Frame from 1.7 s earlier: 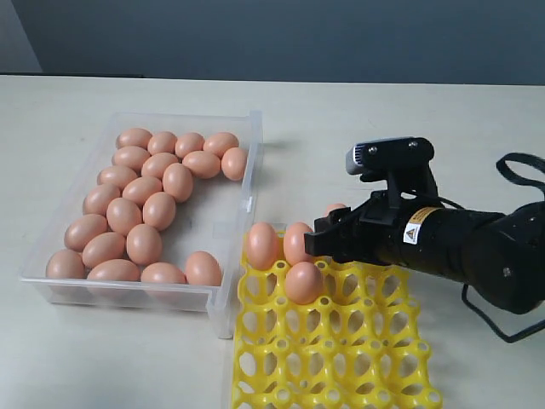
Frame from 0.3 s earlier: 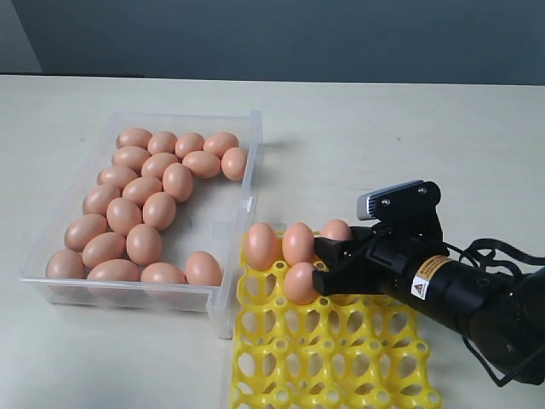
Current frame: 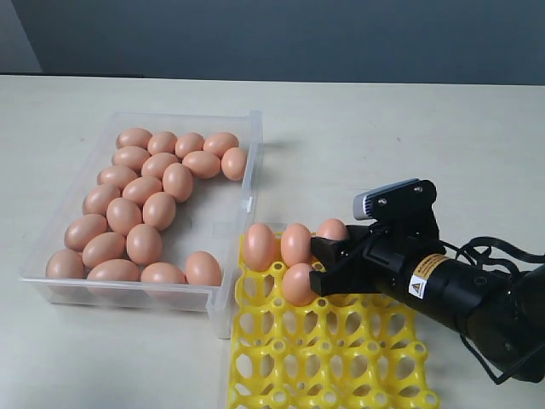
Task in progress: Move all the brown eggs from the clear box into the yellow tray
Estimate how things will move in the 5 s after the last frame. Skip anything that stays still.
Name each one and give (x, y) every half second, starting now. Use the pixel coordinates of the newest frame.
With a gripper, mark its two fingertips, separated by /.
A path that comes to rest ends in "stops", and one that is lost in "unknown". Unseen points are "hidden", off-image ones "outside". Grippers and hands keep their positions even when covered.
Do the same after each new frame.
brown egg: (332, 239) (332, 243) (332, 246) (335, 249) (336, 250) (336, 250) (337, 251) (338, 253) (338, 254) (338, 254) hidden
robot's right gripper: (314, 245)/(346, 234) (314, 249)/(348, 237) (311, 249)/(349, 235) (328, 210)/(338, 207) (290, 177)/(290, 176) (330, 199)/(330, 199) (329, 221)/(329, 221) (329, 227)/(330, 226) (330, 225)/(331, 224) (338, 224)/(338, 224) (338, 251)/(338, 251)

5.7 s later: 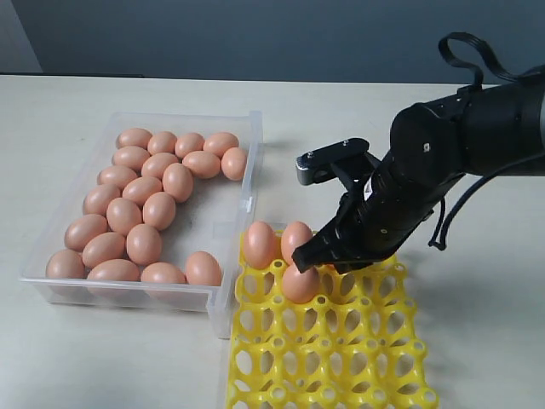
brown egg: hidden hidden (336, 248) (339, 248) (346, 248) stops
brown egg: (159, 210) (159, 210) (159, 210) (159, 210) (159, 210) (159, 210) (159, 210) (159, 211) (163, 205) (176, 155) (189, 104)
robot's right gripper: (338, 267)/(338, 267) (325, 230)/(326, 230) (291, 231)/(291, 231) (292, 254)/(293, 254) (289, 245)/(289, 245) (279, 200)/(279, 200) (230, 166)/(244, 157) (146, 199)/(184, 189) (137, 215)/(174, 211) (137, 219)/(169, 216) (114, 108)/(153, 103)

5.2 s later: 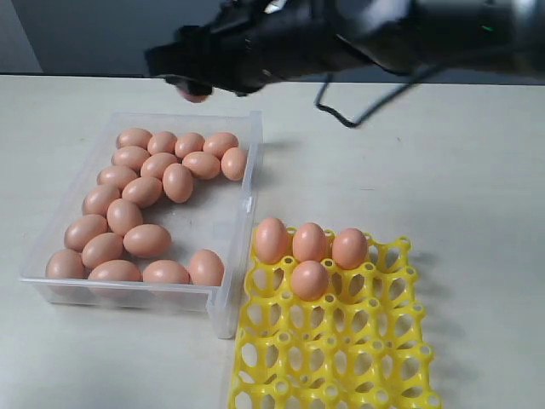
brown egg: (194, 84) (297, 138) (399, 192) (424, 220) (397, 231) (383, 227) (389, 233) (386, 241) (382, 247) stops
robot's right gripper: (167, 73)/(209, 69) (342, 152)/(384, 144) (413, 224)/(456, 223) (398, 216)/(440, 214) (375, 234)/(414, 230) (360, 228)/(398, 224) (367, 236)/(406, 232) (369, 250)/(407, 245) (362, 253)/(399, 245) (356, 253)/(401, 244) (314, 199)/(360, 191)

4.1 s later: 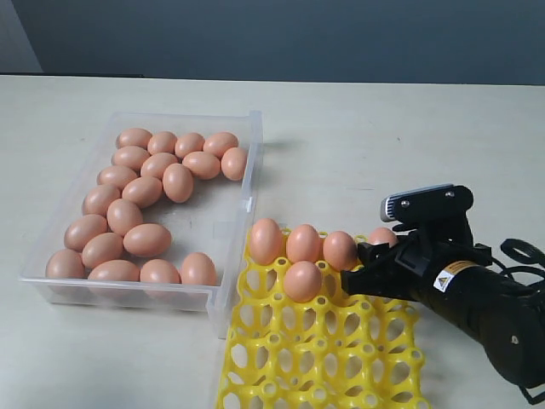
brown egg: (147, 240) (147, 240) (147, 240) (147, 240) (147, 240) (146, 242) hidden hidden (237, 184) (310, 183) hidden
brown egg: (198, 271) (198, 271) (198, 271) (198, 271) (198, 271) (207, 269) (210, 269) (205, 267) (177, 254) (150, 238) (150, 238)
brown egg: (159, 277) (159, 277) (159, 277) (159, 277) (159, 277) (165, 279) (168, 273) (177, 254) (195, 214) (206, 190) (206, 190)
robot's right gripper: (362, 253)/(399, 245) (356, 252)/(401, 243) (272, 188)/(317, 176) (154, 244)/(183, 209) (140, 238)/(163, 202) (139, 265)/(157, 231) (131, 267)/(151, 235) (88, 218)/(124, 194) (226, 204)/(239, 153) (357, 236)/(345, 188) (399, 248)/(383, 200)

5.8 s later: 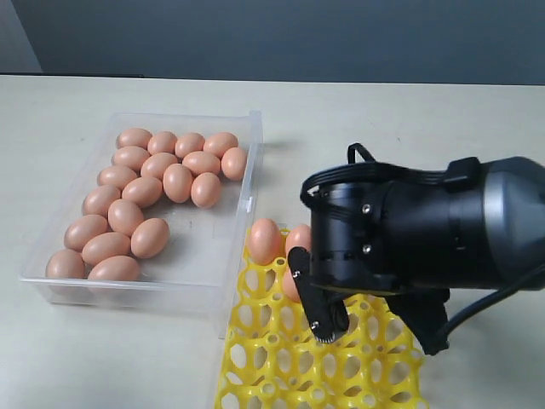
robot's right gripper: (422, 287)/(401, 241) (423, 288)/(402, 243) (424, 300)/(404, 255) (424, 304)/(404, 259) (424, 303)/(405, 258) (408, 310)/(384, 265) (407, 304)/(382, 260) (417, 307)/(387, 254) (387, 231)/(359, 177) (128, 213)/(175, 171) (98, 220)/(153, 210)

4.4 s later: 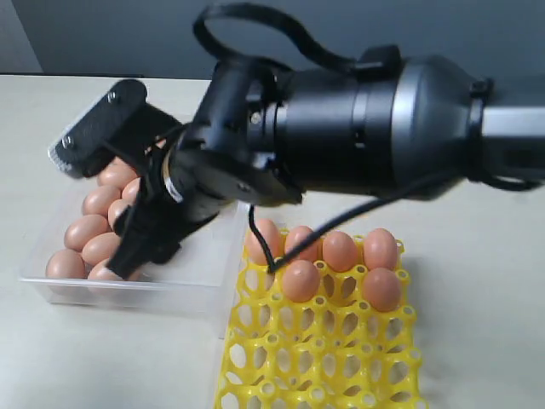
brown egg: hidden hidden (150, 238) (143, 224) (168, 199) (248, 208) (310, 221) (343, 242) (355, 251) (353, 258) (348, 270)
robot's right gripper: (152, 240)/(191, 188) (94, 212)/(150, 197) (118, 232)/(171, 232) (122, 242)/(163, 245) (122, 148)/(167, 144) (231, 163)/(275, 152) (304, 242)/(342, 231) (335, 267)/(373, 252) (334, 264)/(372, 249) (329, 266)/(376, 247) (315, 235)/(367, 216)

